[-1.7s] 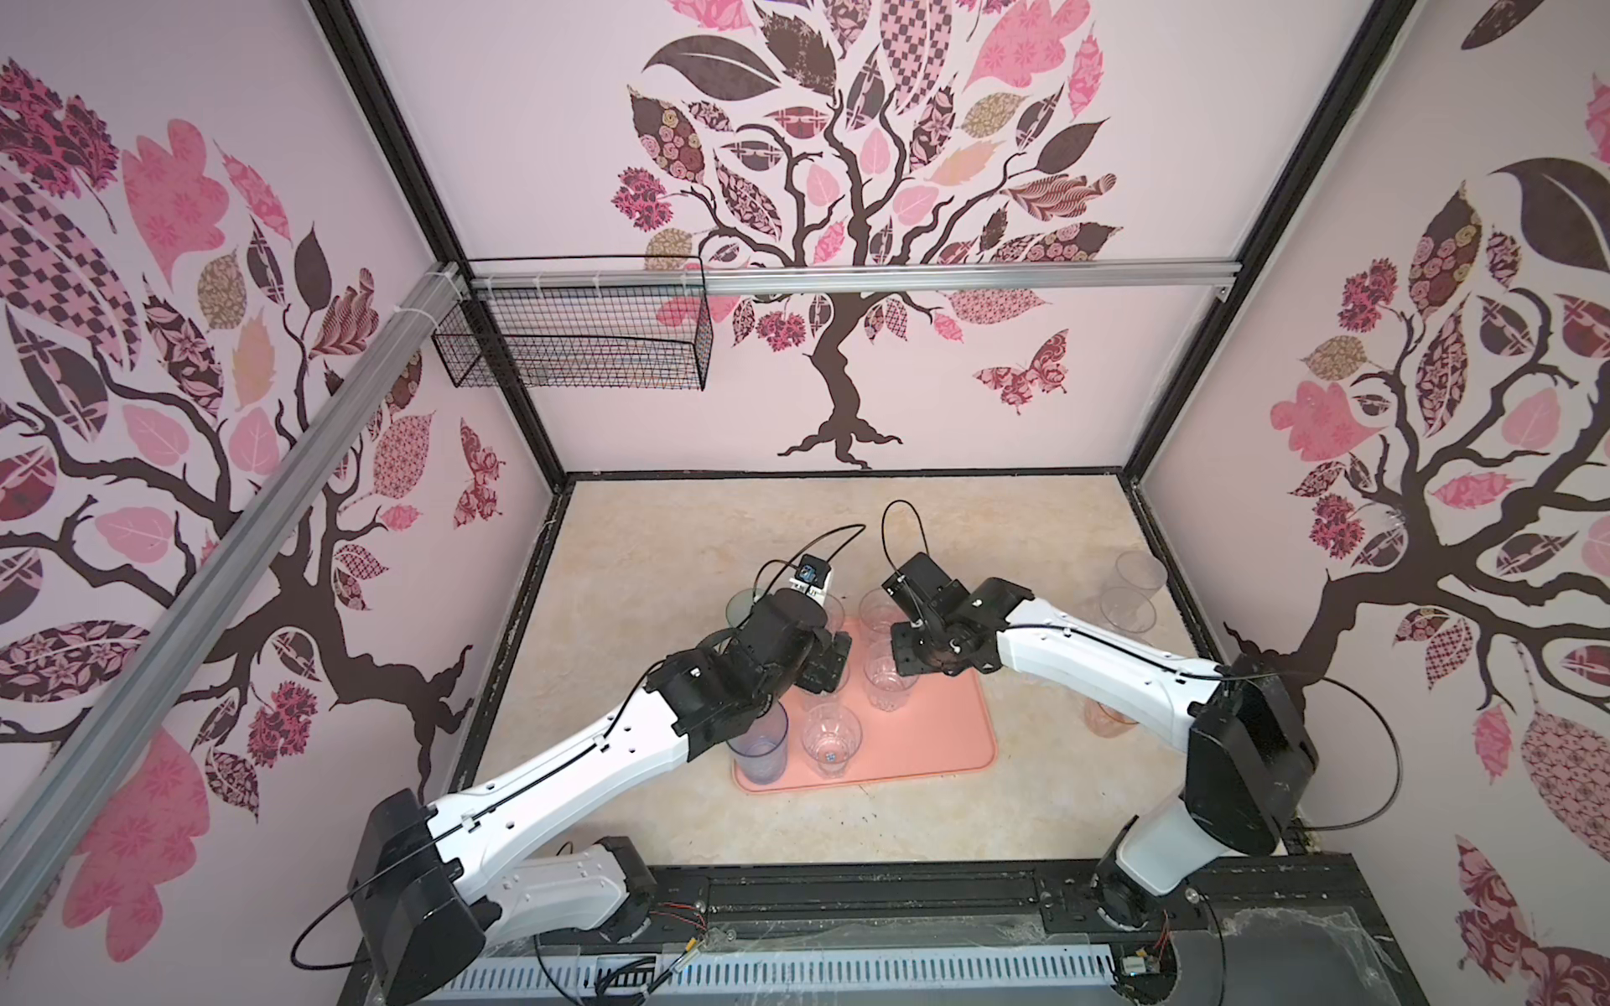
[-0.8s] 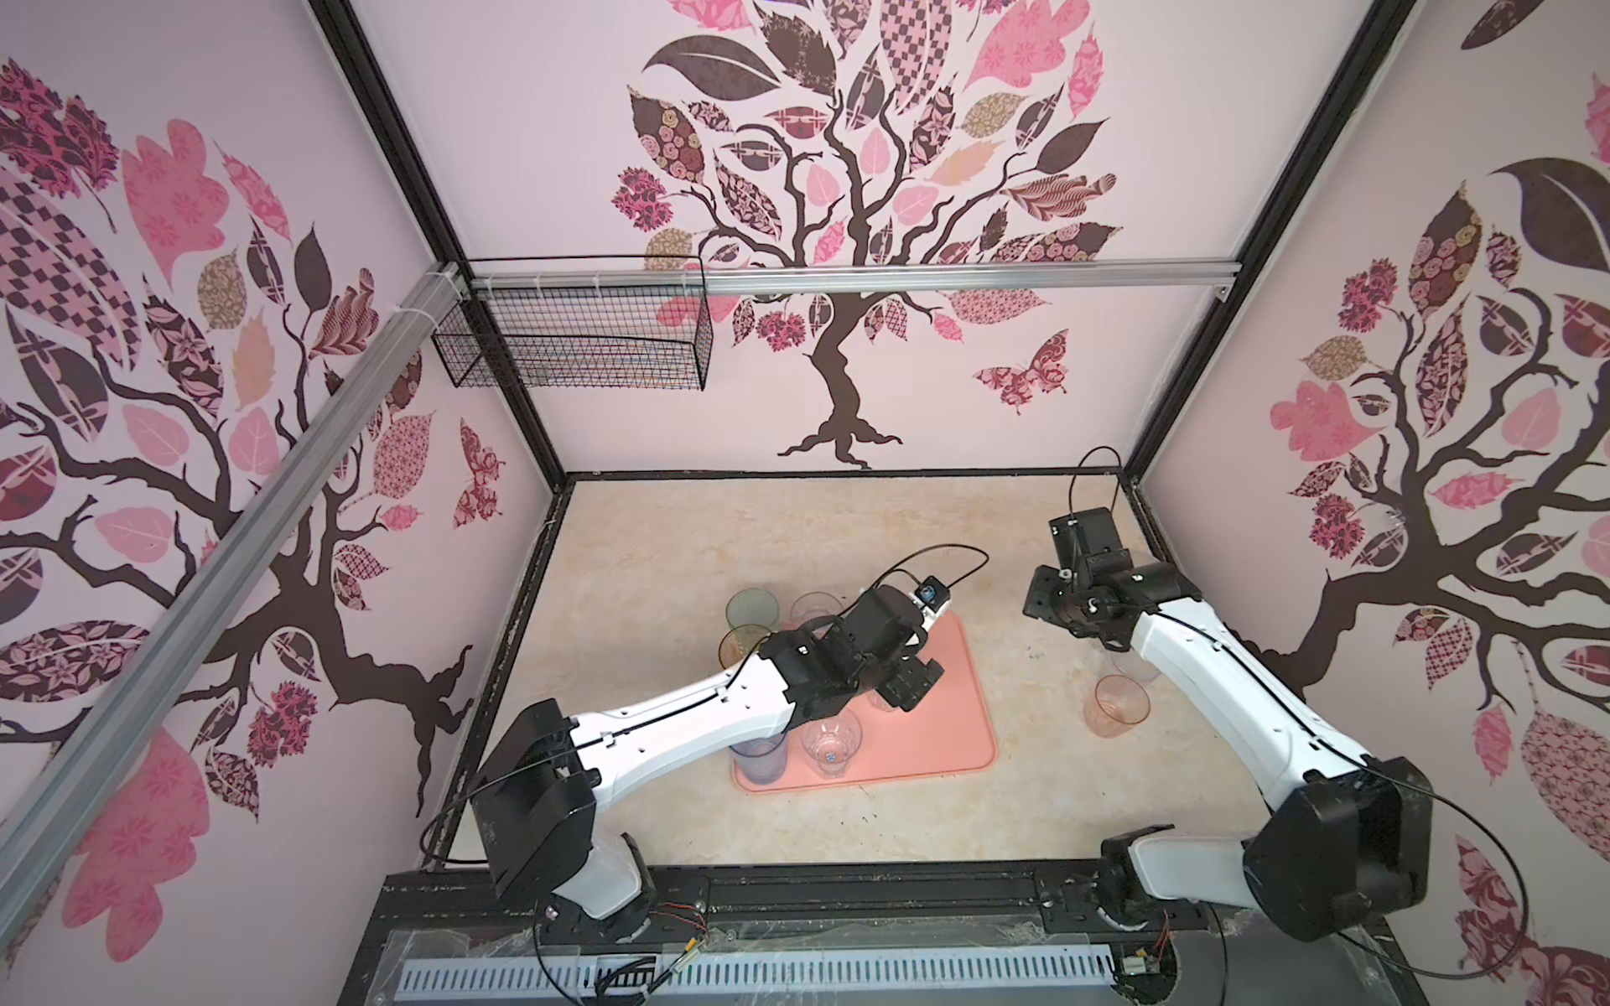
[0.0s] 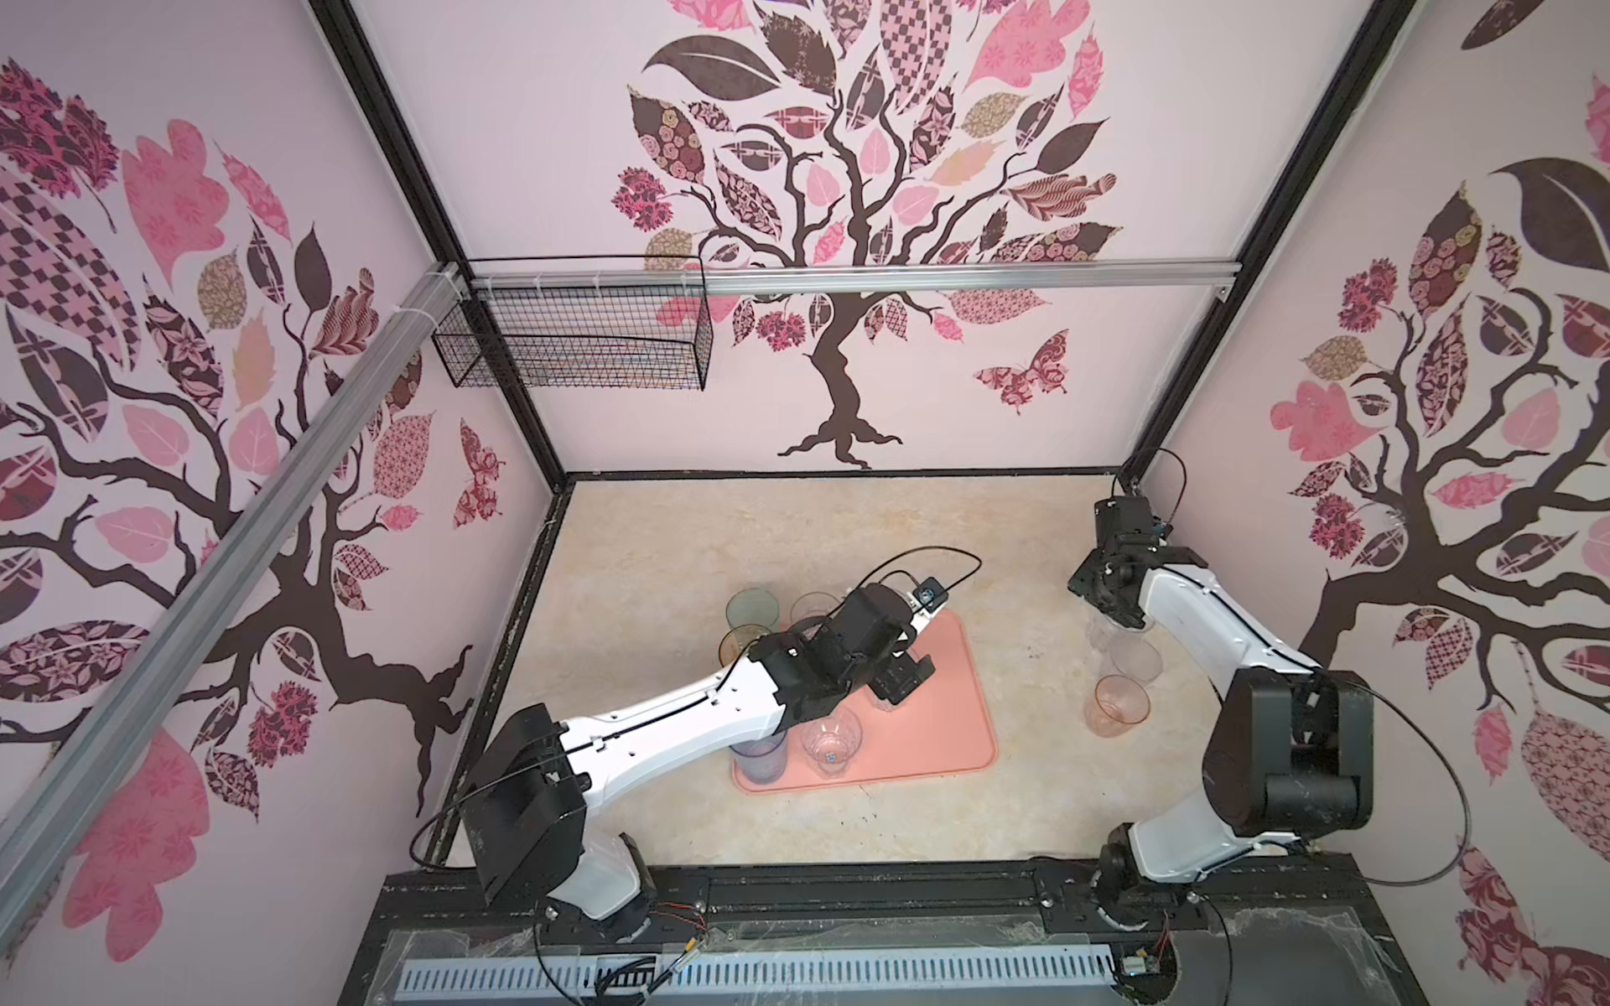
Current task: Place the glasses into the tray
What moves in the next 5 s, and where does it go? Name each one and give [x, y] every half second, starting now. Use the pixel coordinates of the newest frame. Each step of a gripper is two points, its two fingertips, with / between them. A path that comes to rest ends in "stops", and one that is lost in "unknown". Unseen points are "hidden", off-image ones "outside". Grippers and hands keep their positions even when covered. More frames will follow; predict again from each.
clear faceted glass: [1119, 619] [1113, 623] [1094, 628] [1049, 621] [1005, 645] [960, 700] hidden hidden hidden hidden hidden
robot's left gripper: [885, 610]/[925, 656] [884, 608]/[923, 655] [883, 606]/[922, 652] [873, 601]/[917, 644] [836, 597]/[888, 632] [767, 610]/[825, 634] [738, 622]/[797, 642] stops
robot's right gripper: [1088, 585]/[1119, 605] [1092, 596]/[1102, 602] [1082, 597]/[1086, 599] [1037, 589]/[1039, 590] [991, 616]/[994, 617] [941, 680]/[944, 679] [904, 729]/[907, 728] [883, 737]/[886, 736] [875, 734]/[877, 733] [868, 736]/[879, 732] [876, 711]/[899, 707]

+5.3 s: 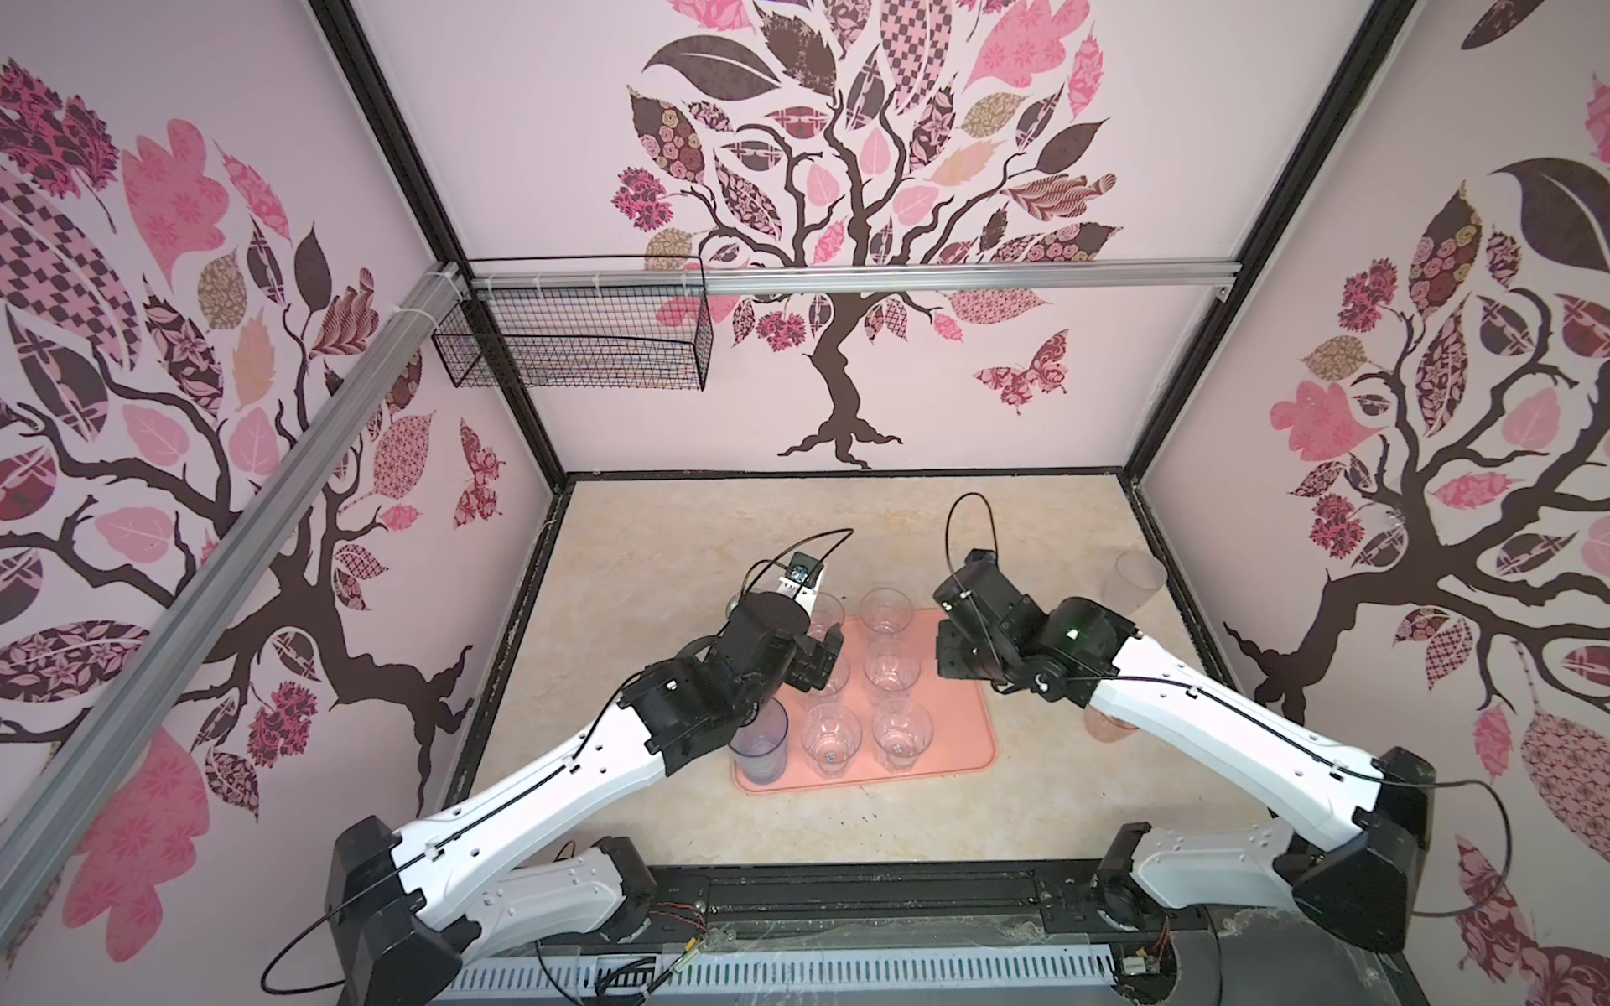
pink glass: [1114, 707] [1114, 707] [1114, 707] [1114, 712] [1104, 707] [1097, 699] [1074, 677] [1049, 646] [1024, 616] [961, 613] [948, 621]
robot's left gripper: [782, 602]/[837, 628] [855, 615]/[904, 647] [871, 619]/[917, 654] [872, 619]/[918, 654] [871, 619]/[917, 652] [866, 615]/[913, 648] [862, 613]/[910, 646] [845, 598]/[894, 630] [805, 569]/[858, 595] [790, 576]/[844, 601] [794, 580]/[848, 604]
robot's right gripper: [937, 648]/[964, 649] [1038, 663]/[1076, 672] [1075, 674]/[1114, 693] [1076, 673]/[1105, 687] [1079, 686]/[1088, 691] [1072, 685]/[1076, 687] [1056, 663]/[1060, 665] [1041, 626]/[1045, 628] [1007, 605]/[1011, 607] [936, 610]/[940, 610] [930, 621]/[934, 621]

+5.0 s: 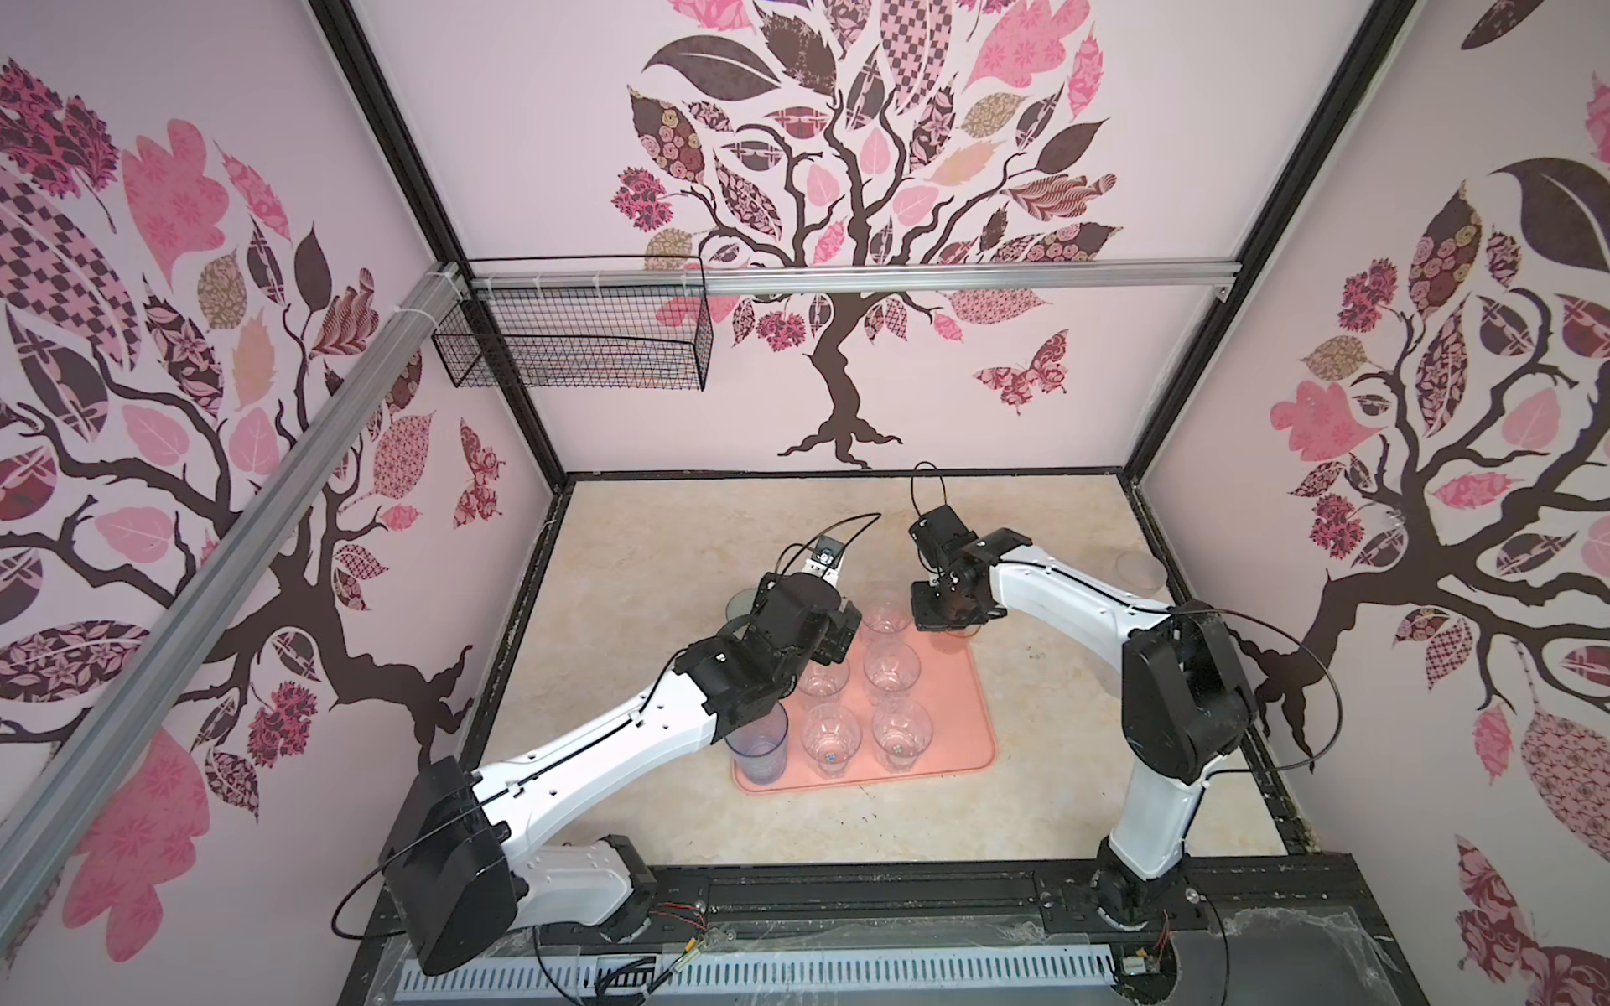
small clear glass: [1127, 669] hidden hidden hidden hidden hidden [1127, 669] [1126, 669] [1121, 670] [1103, 673] [1080, 664]
robot's left gripper: [794, 580]/[848, 604] [797, 586]/[850, 611] [799, 588]/[851, 612] [799, 590]/[852, 613] [800, 593]/[853, 616] [848, 612]/[896, 649] [852, 621]/[898, 659] [839, 622]/[885, 658] stops
robot's right gripper: [930, 621]/[934, 621] [921, 614]/[925, 614] [917, 611]/[921, 611] [912, 611]/[927, 610] [918, 590]/[943, 590] [1048, 576]/[1079, 589] [1109, 620]/[1139, 644] [1099, 640]/[1128, 664] [1099, 647]/[1114, 660] [1087, 654]/[1091, 657] [1069, 651]/[1073, 653]

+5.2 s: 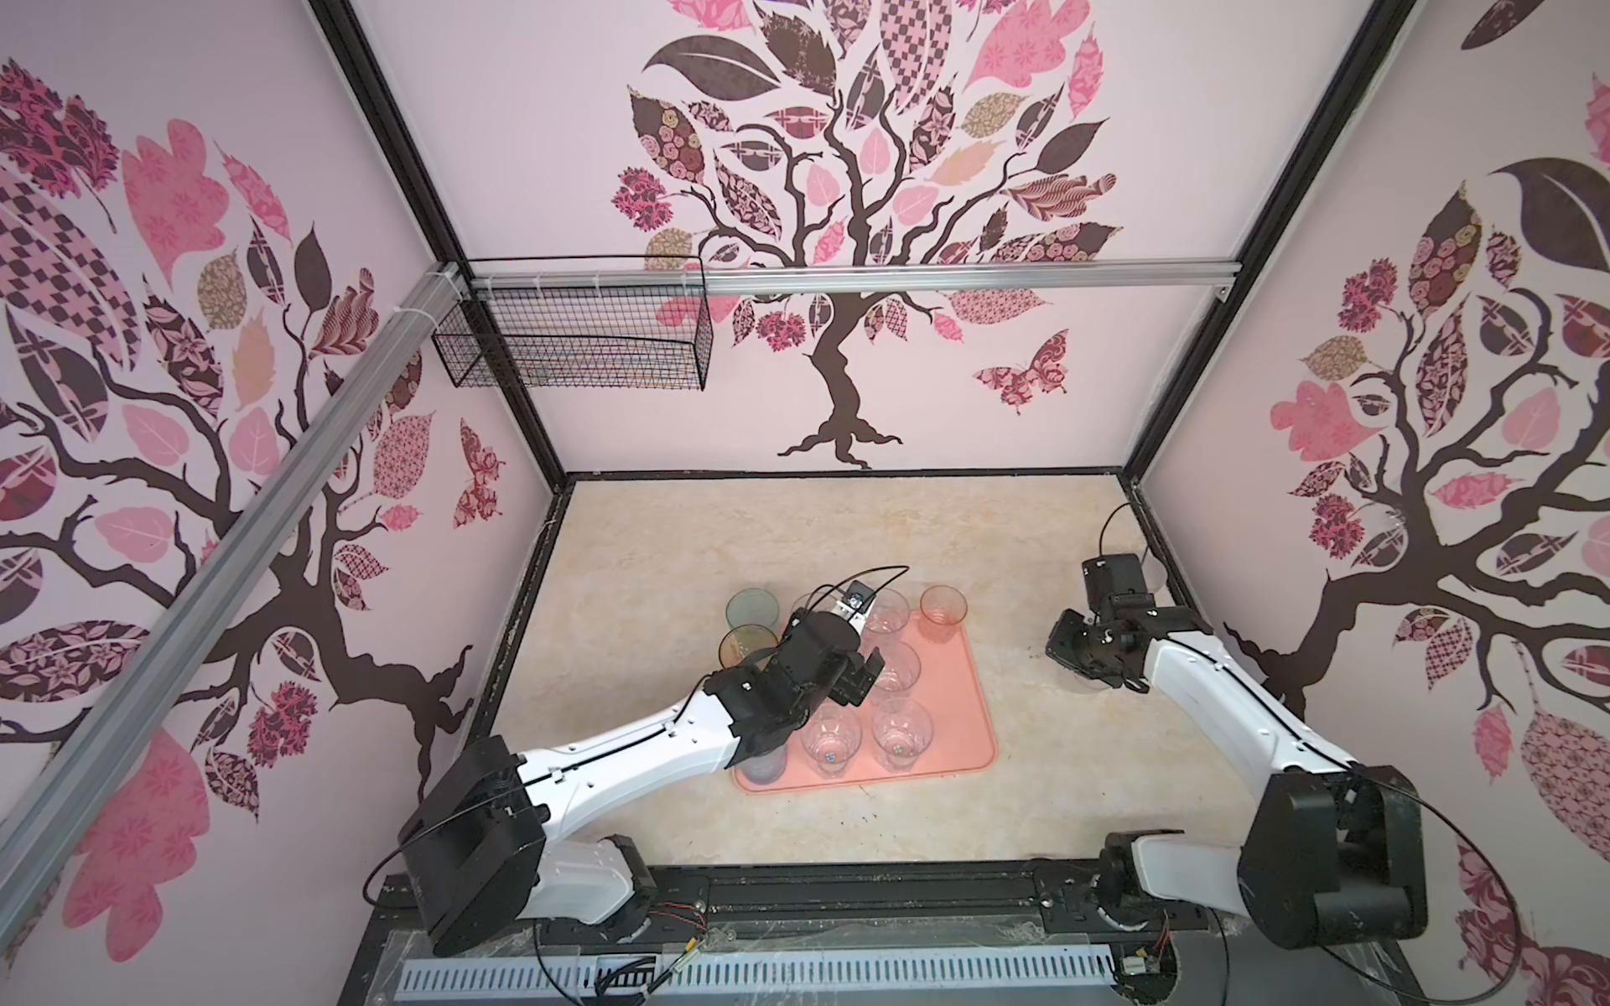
small clear glass: [1074, 661] [999, 668] [949, 669] stops
frosted glass: [1132, 581] [1132, 581] [1132, 581] [1132, 581] [1132, 581] [1132, 581] [1132, 581] [1132, 581] [1132, 581] [1124, 578] [1084, 594]
robot's left gripper: [826, 619]/[874, 651] [794, 610]/[848, 634] [784, 625]/[838, 646] [785, 627]/[839, 649] [786, 629]/[839, 651] [786, 630]/[839, 651] [821, 607]/[872, 636] [868, 609]/[914, 644] [888, 591]/[932, 627] [888, 589]/[931, 625] [876, 570]/[925, 604]
robot's right gripper: [1060, 653]/[1064, 655] [955, 659]/[959, 658] [928, 680]/[932, 679] [916, 668]/[921, 667] [919, 670]/[924, 669] [911, 658]/[934, 652] [985, 560]/[1016, 563] [1091, 535]/[1122, 555] [1106, 545]/[1137, 562] [1107, 561]/[1115, 565] [1077, 557]/[1081, 559]

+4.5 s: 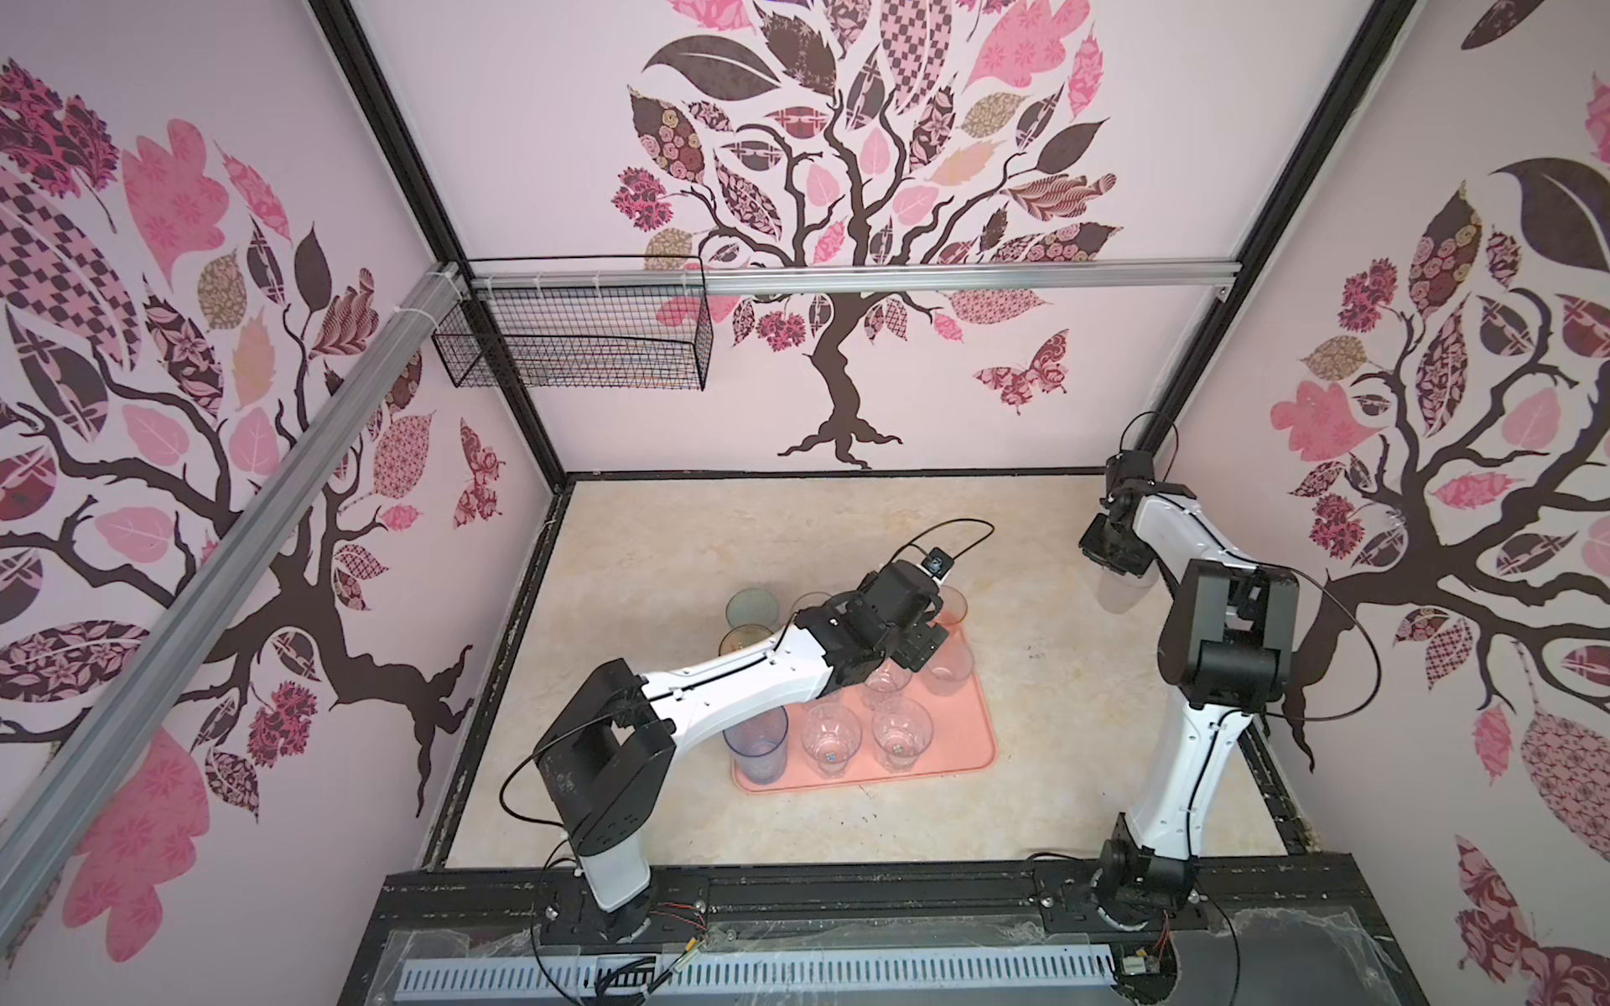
frosted glass: [1124, 578] [1084, 594] [1044, 636] [984, 724] [966, 732] stops
robot's left gripper: [888, 589]/[931, 625] [876, 570]/[925, 604] [788, 593]/[845, 620] [727, 633]/[787, 652] [714, 648]/[775, 665] [718, 650]/[777, 667] [722, 649]/[781, 666] [727, 650]/[786, 666] [726, 648]/[784, 665] [703, 635]/[764, 651] [586, 603]/[655, 585]
robot's right gripper: [1107, 561]/[1115, 565] [1077, 557]/[1081, 559] [1020, 634]/[1025, 634] [972, 724]/[976, 723] [942, 743]/[946, 742] [937, 739]/[941, 738] [936, 737]/[943, 735] [933, 743]/[954, 736] [929, 711]/[967, 698] [982, 621]/[1024, 620] [1038, 592]/[1088, 621]

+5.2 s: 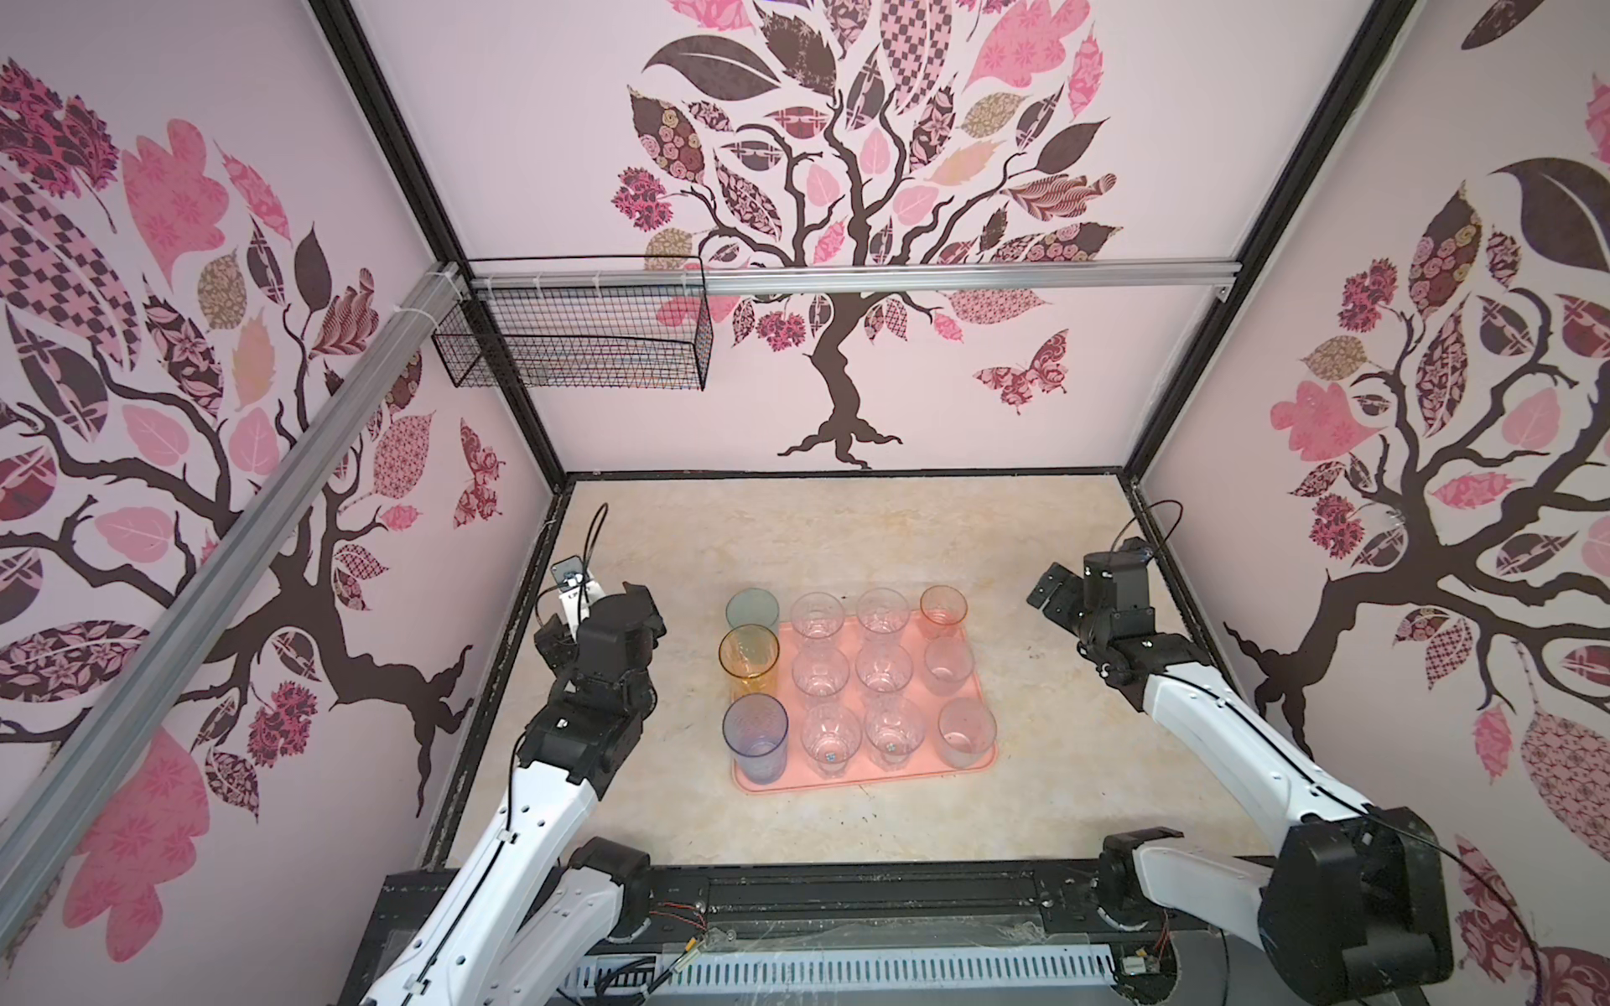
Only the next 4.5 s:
robot's left gripper: [561, 614]/[627, 586] [546, 631]/[607, 602] [560, 645]/[618, 616] [569, 631]/[627, 604] [596, 608]/[654, 592] stops
robot's right gripper: [1042, 577]/[1097, 611] [1074, 567]/[1137, 594] [1072, 596]/[1135, 618] [1052, 585]/[1112, 604] [1047, 592]/[1107, 607] stops

